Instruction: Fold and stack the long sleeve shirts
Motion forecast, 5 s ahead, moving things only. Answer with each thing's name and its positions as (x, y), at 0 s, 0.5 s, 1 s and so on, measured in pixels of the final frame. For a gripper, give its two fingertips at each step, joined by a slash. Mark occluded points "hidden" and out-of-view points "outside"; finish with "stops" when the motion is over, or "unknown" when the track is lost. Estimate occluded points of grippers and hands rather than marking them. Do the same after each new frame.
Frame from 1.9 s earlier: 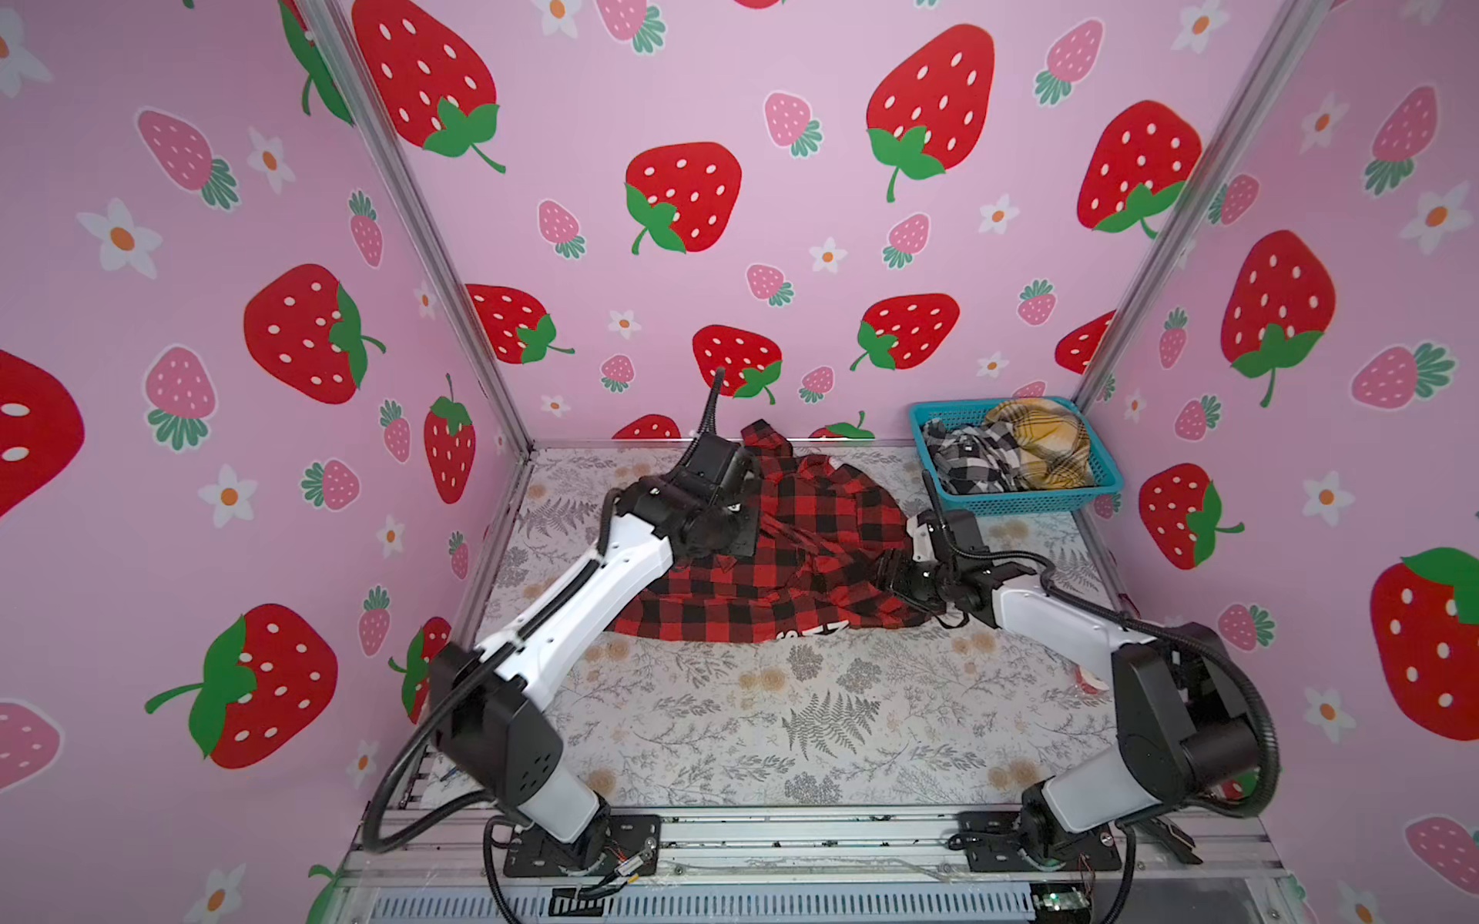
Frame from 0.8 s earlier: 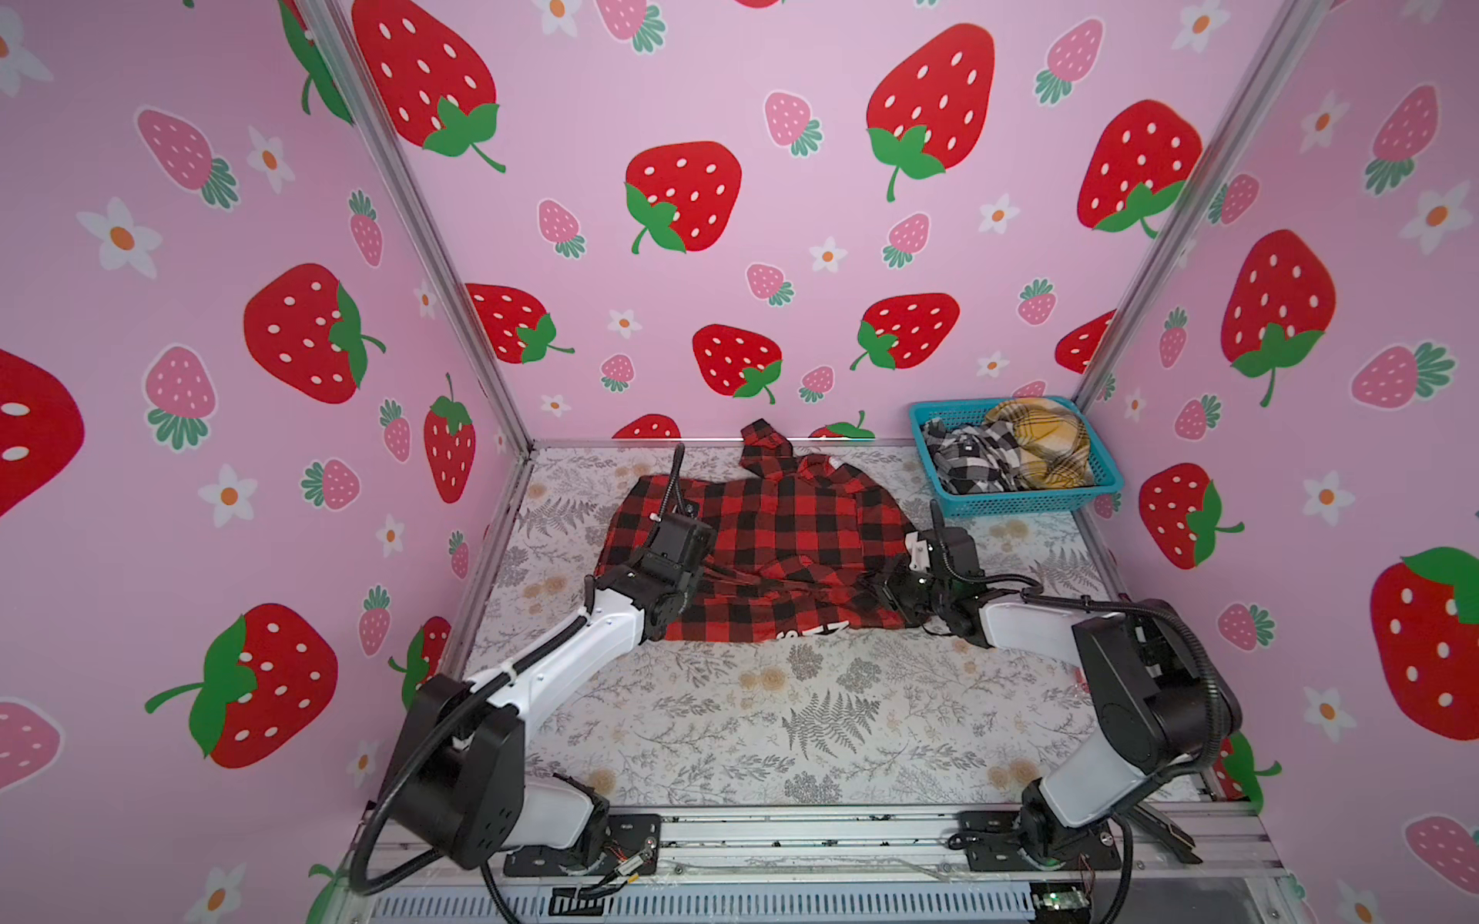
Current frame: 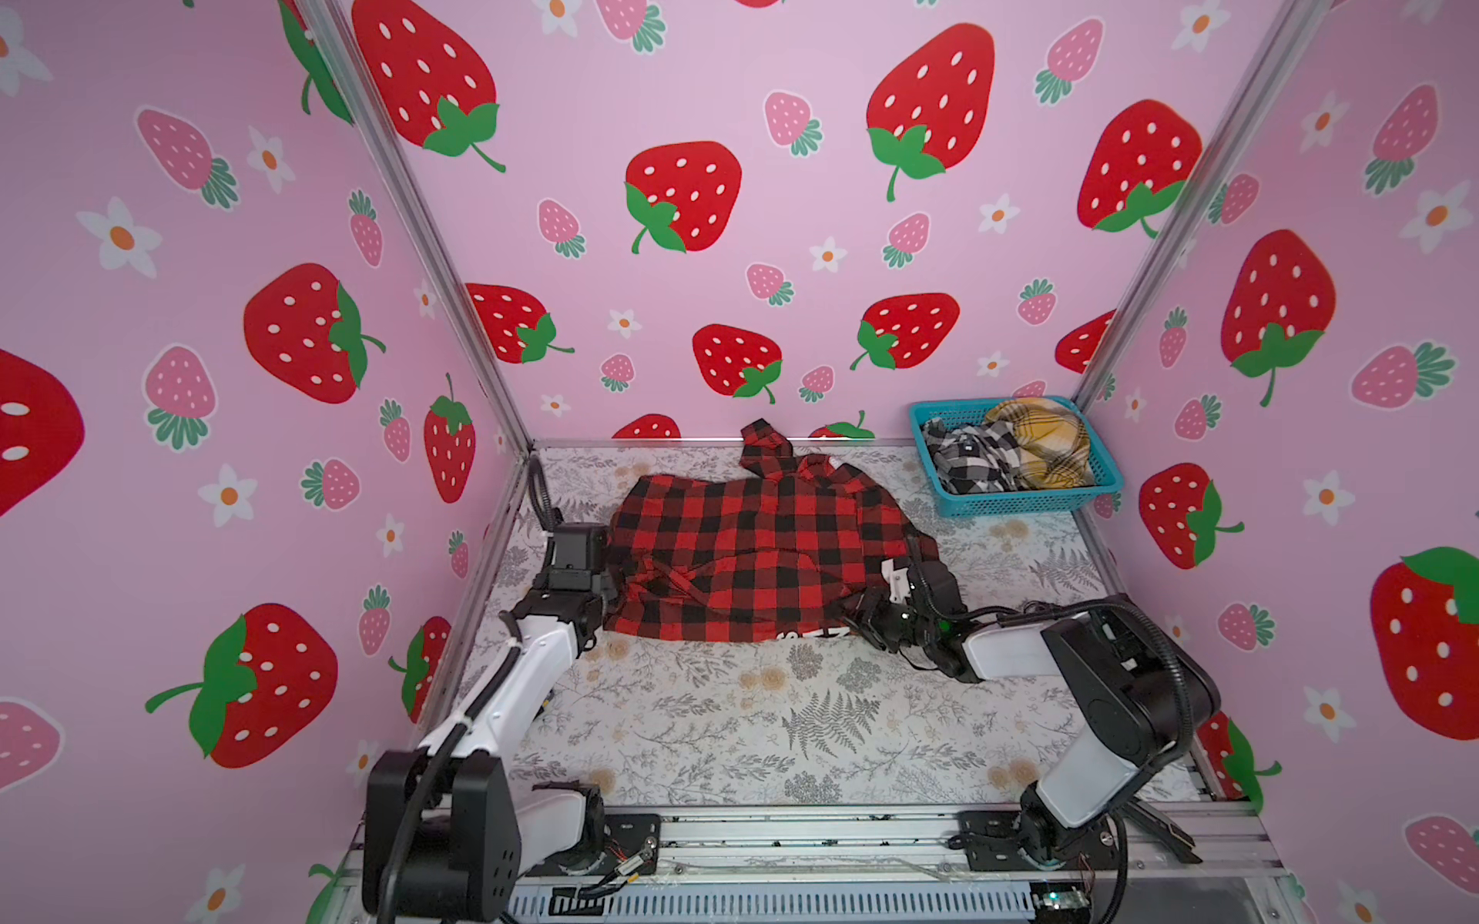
red and black plaid shirt: (765, 554) (765, 554) (765, 554) (765, 554) (765, 554) (765, 554) (765, 554) (765, 554) (765, 559) (764, 584) (763, 610)
robot's left gripper: (558, 581)/(586, 572) (612, 559)/(637, 533) (630, 569)/(651, 545) (637, 560)/(637, 560) (612, 590)/(634, 578) (630, 568)/(653, 552) (638, 565)/(639, 565) (615, 615)/(635, 607) (647, 564)/(647, 564) (646, 654)/(646, 654) (614, 523)/(637, 504)
robot's right gripper: (834, 601)/(843, 617) (854, 603)/(865, 613) (864, 558)/(873, 563) (871, 581)/(876, 584) (875, 602)/(879, 604) (875, 601)/(878, 603) (876, 601)/(878, 602) (877, 601)/(878, 602) (851, 575)/(857, 577) (852, 647)/(857, 649) (851, 519)/(881, 526)

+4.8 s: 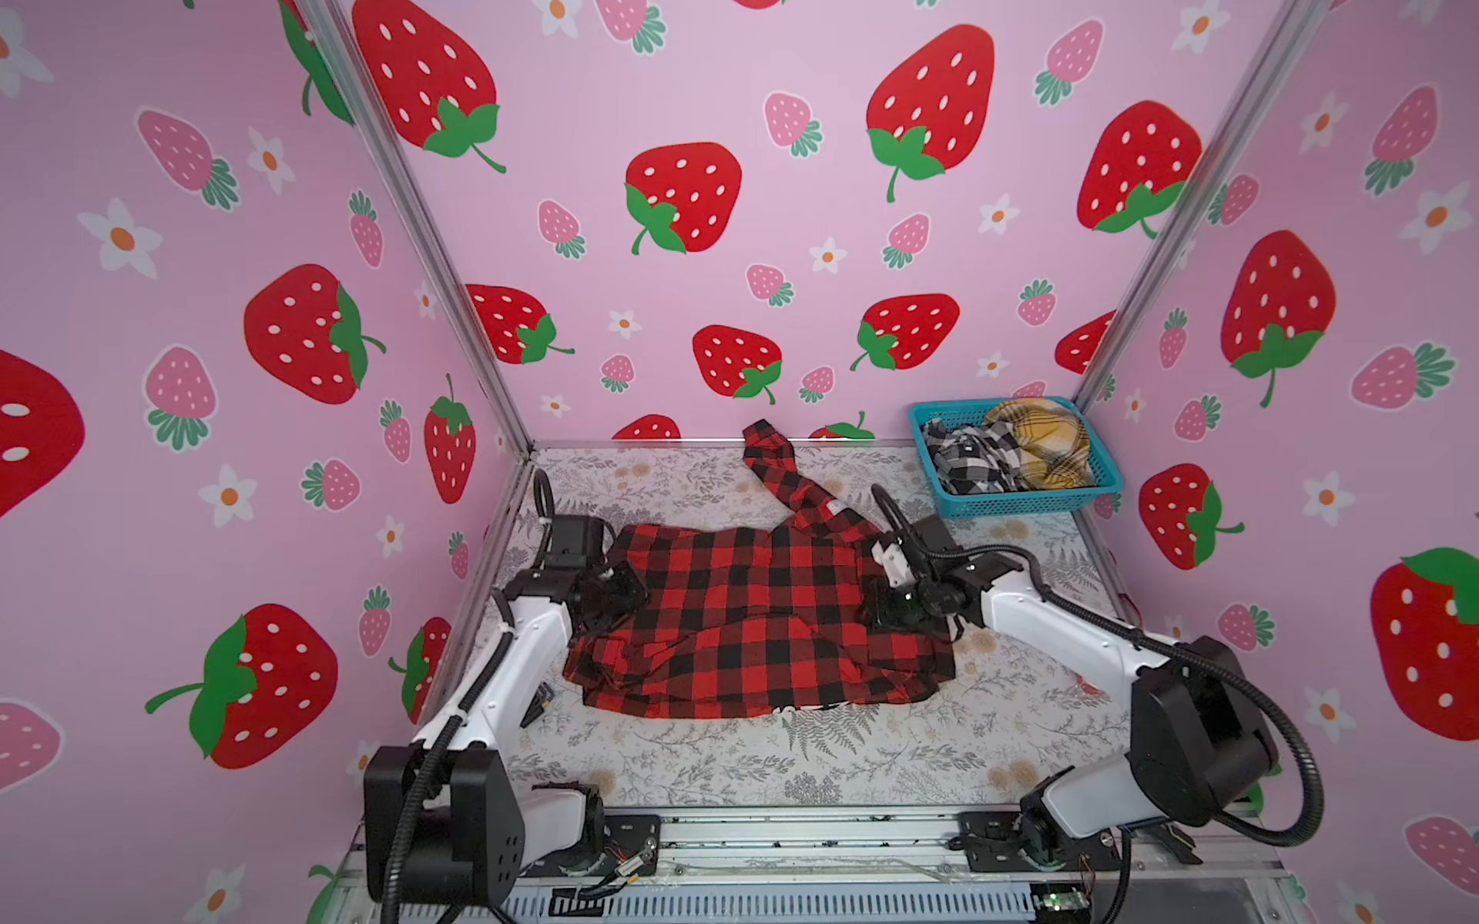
robot's left gripper: (634, 607)/(651, 594) (610, 518)/(633, 498) (635, 528)/(645, 520) (640, 539)/(640, 539) (638, 548)/(638, 548) (635, 533)/(635, 533) (609, 553)/(609, 553) (613, 624)/(615, 621) (598, 561)/(611, 550) (653, 559)/(663, 552) (661, 562)/(674, 554)
robot's right gripper: (854, 613)/(868, 617) (841, 486)/(876, 496) (853, 517)/(885, 523) (852, 510)/(880, 513) (849, 516)/(856, 516) (860, 517)/(860, 517) (882, 537)/(882, 537) (878, 598)/(882, 599) (834, 456)/(865, 461) (802, 492)/(828, 494) (810, 494)/(810, 494)

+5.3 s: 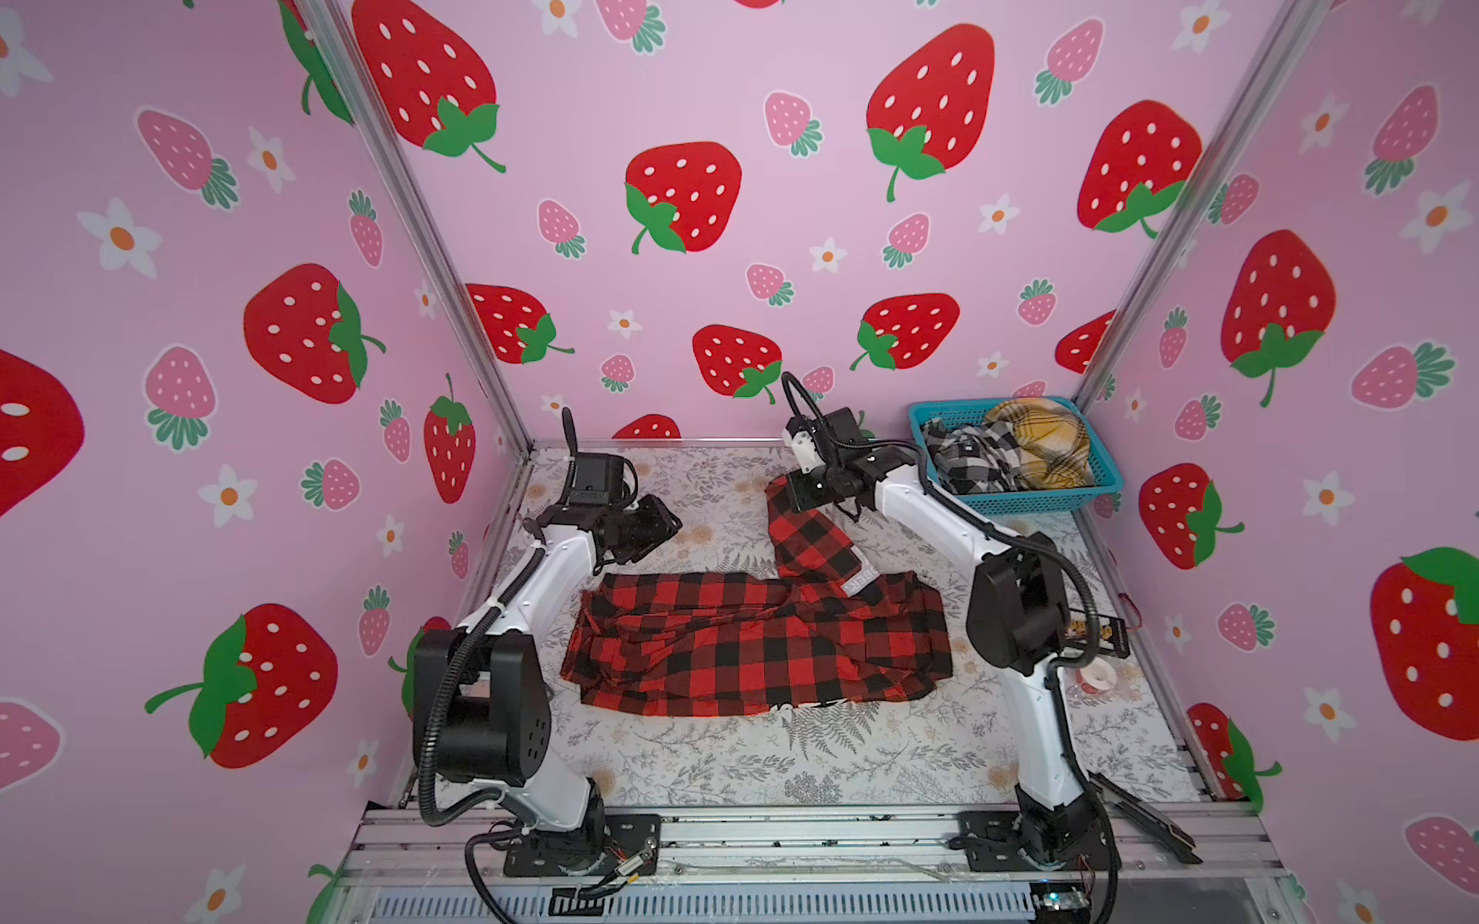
robot's left gripper: (663, 538)/(682, 524) (687, 571)/(713, 553) (725, 571)/(754, 556) (724, 599)/(755, 582) (751, 575)/(751, 575) (672, 573)/(672, 573) (673, 635)/(673, 635) (665, 673)/(665, 673) (650, 612)/(650, 612) (643, 613)/(654, 603) (630, 599)/(650, 579)
robot's right gripper: (787, 488)/(787, 488) (781, 637)/(806, 628) (841, 581)/(866, 592) (842, 580)/(864, 603) (859, 575)/(879, 602) (874, 594)/(879, 605) (877, 606)/(885, 620) (883, 619)/(884, 619) (876, 607)/(885, 617) (877, 600)/(900, 619) (889, 575)/(908, 585)

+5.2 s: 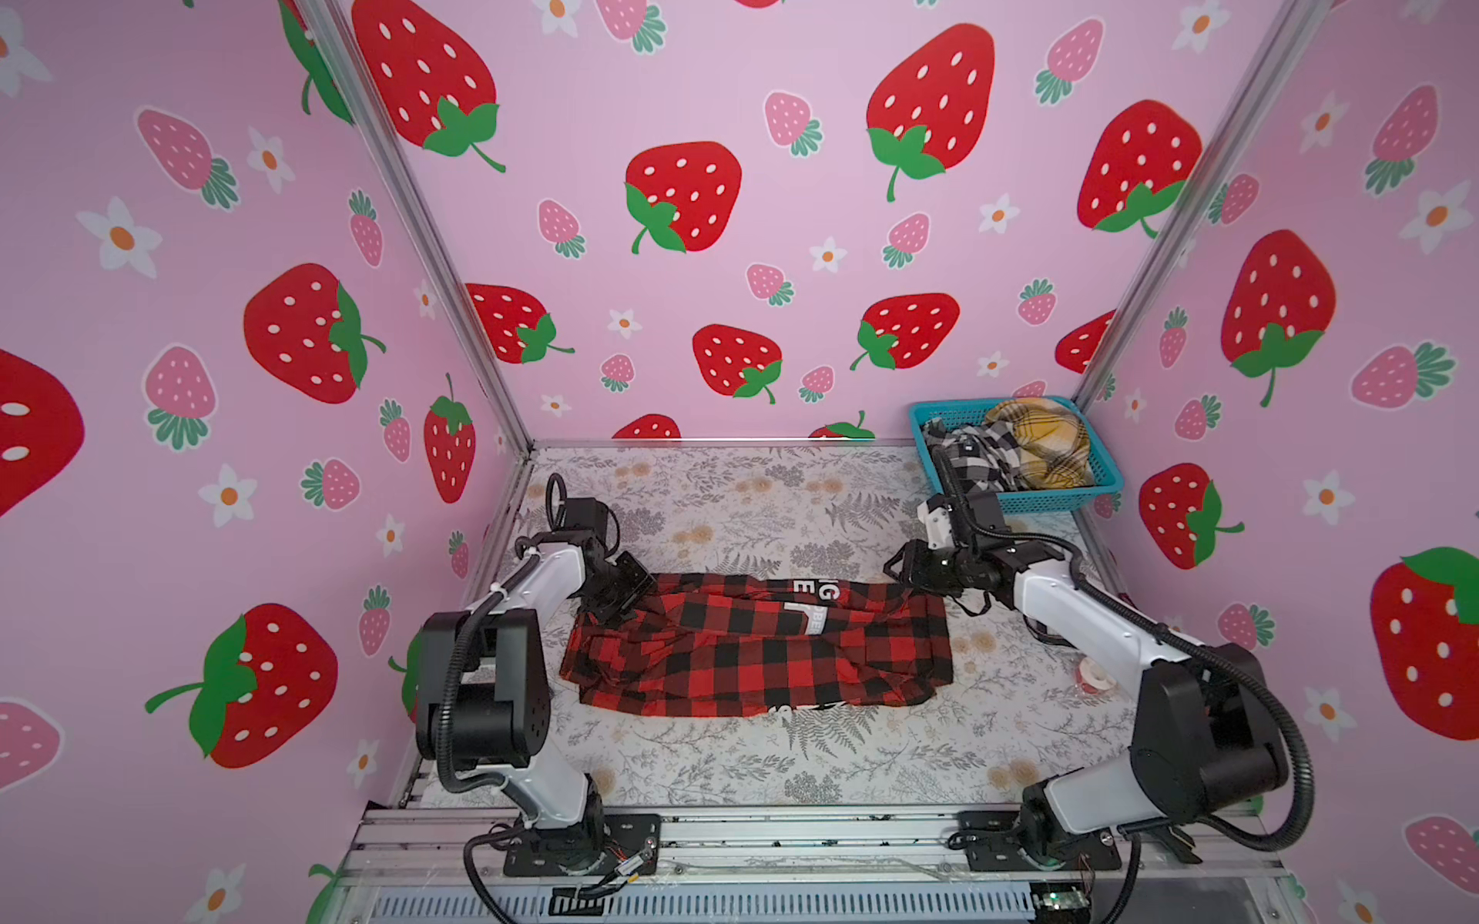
robot's left gripper: (638, 613)/(657, 591) (650, 599)/(650, 599) (641, 644)/(641, 644) (637, 599)/(637, 599) (618, 602)/(644, 588) (665, 599)/(672, 593) (642, 599)/(667, 580) (648, 618)/(664, 602) (658, 607)/(658, 607) (617, 604)/(617, 604) (606, 633)/(617, 625)
robot's right gripper: (884, 566)/(898, 572) (873, 588)/(876, 589) (878, 617)/(878, 618) (876, 615)/(877, 615) (863, 588)/(885, 595) (822, 611)/(828, 611) (836, 613)/(841, 614) stops

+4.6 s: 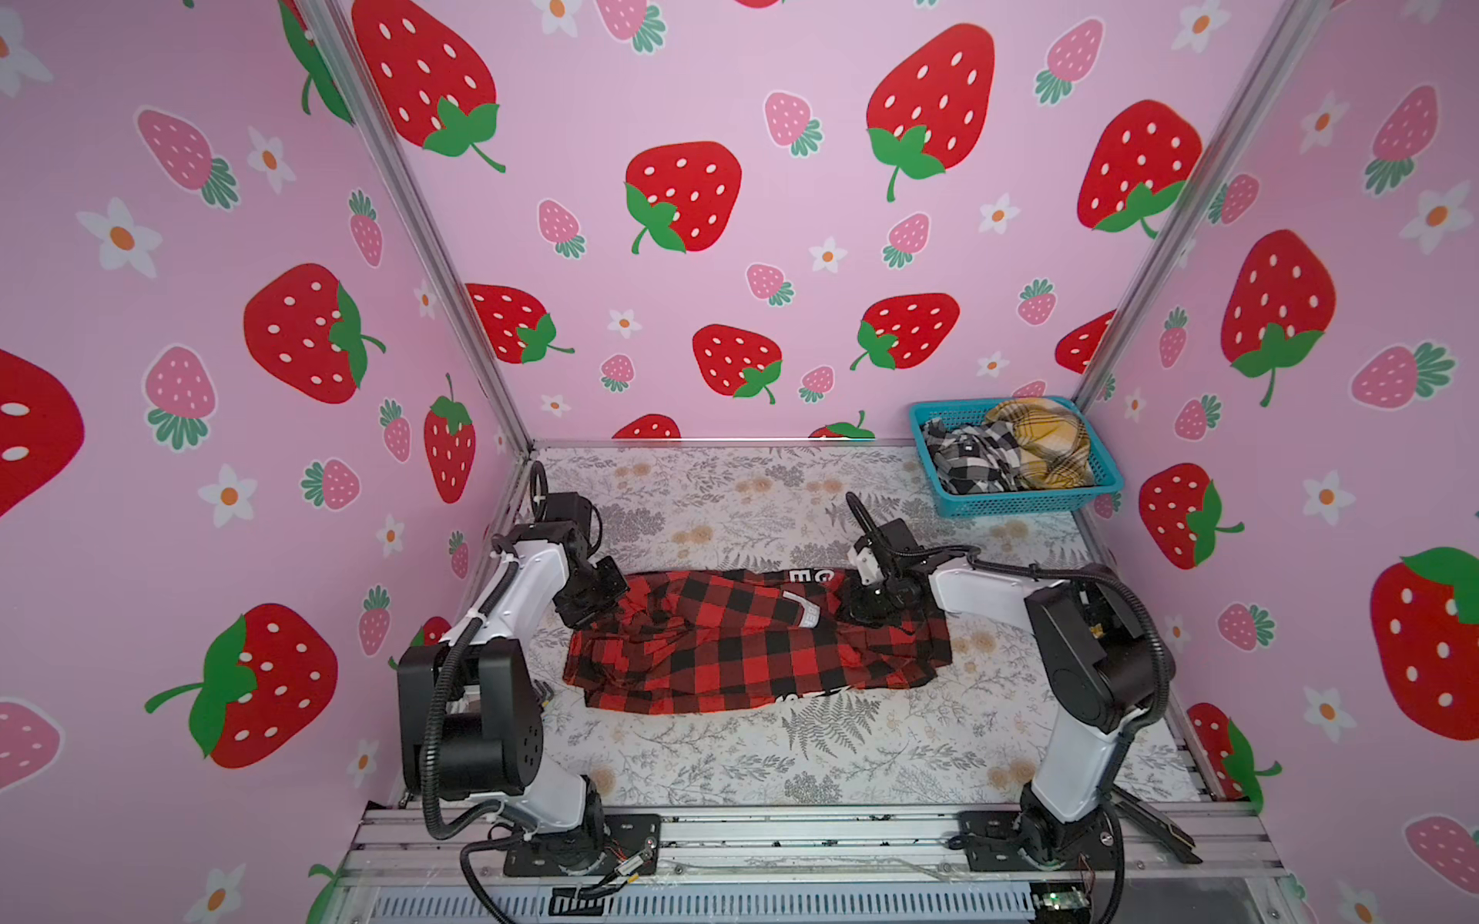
red and black plaid shirt: (753, 638) (757, 638) (754, 634) (735, 612) (793, 598) (793, 598) (784, 603) stops
robot's left gripper: (614, 611)/(614, 611) (604, 640)/(621, 629) (635, 586)/(646, 579) (663, 629)/(663, 629) (725, 613)/(744, 604) (723, 529)/(737, 518) (734, 541)/(745, 532) (711, 526)/(728, 514) (708, 692)/(726, 677) (734, 714)/(749, 702) (717, 718)/(737, 703)
robot's right gripper: (837, 613)/(842, 614) (833, 611)/(850, 616) (838, 681)/(853, 682) (818, 557)/(829, 561) (822, 591)/(843, 594) (849, 608)/(864, 612) (845, 652)/(854, 654) (832, 623)/(864, 630) (861, 657)/(879, 662) (840, 695)/(857, 703) (844, 693)/(862, 702)

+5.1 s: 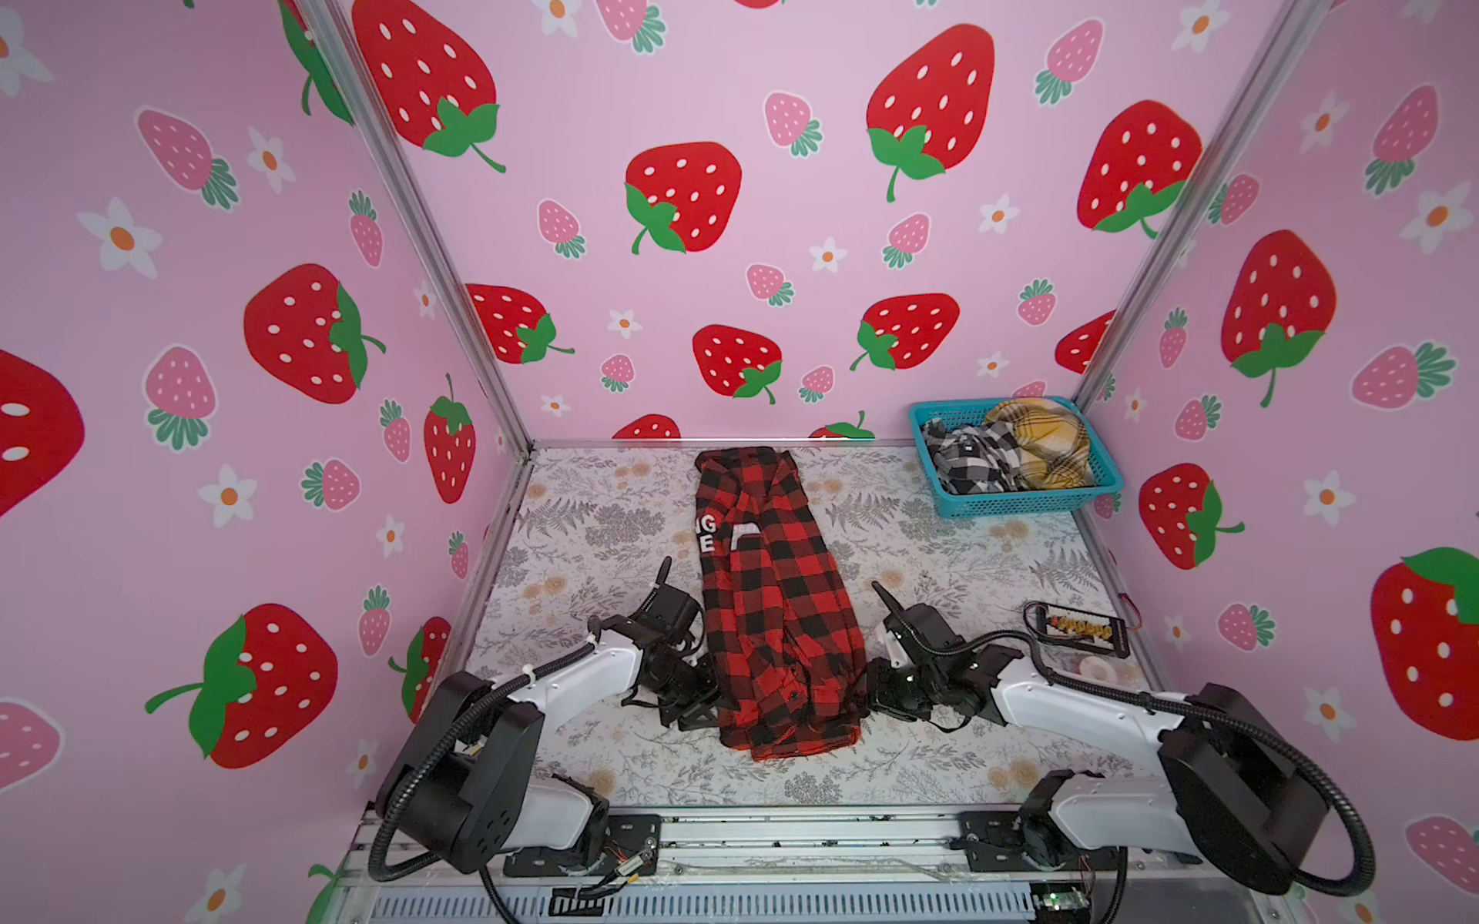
red and black plaid shirt: (776, 608) (776, 608) (776, 608) (776, 607) (776, 605) (775, 620) (779, 633) (777, 624) (772, 589) (770, 568) (770, 568)
robot's left gripper: (720, 723)/(739, 708) (733, 727)/(750, 715) (747, 721)/(751, 719) (752, 715)/(752, 715) (749, 706)/(749, 706) (736, 732)/(736, 732) (733, 748)/(733, 748) (744, 724)/(744, 724) (732, 545)/(741, 533) (711, 507)/(723, 496) (764, 541)/(771, 535)
robot's right gripper: (844, 693)/(862, 702) (840, 699)/(851, 705) (840, 700)/(846, 703) (840, 698)/(841, 699) (838, 695)/(839, 696) (842, 720)/(843, 721) (844, 741)/(845, 741) (844, 711)/(845, 712) (810, 530)/(824, 543) (830, 515)/(847, 521) (809, 563)/(816, 566)

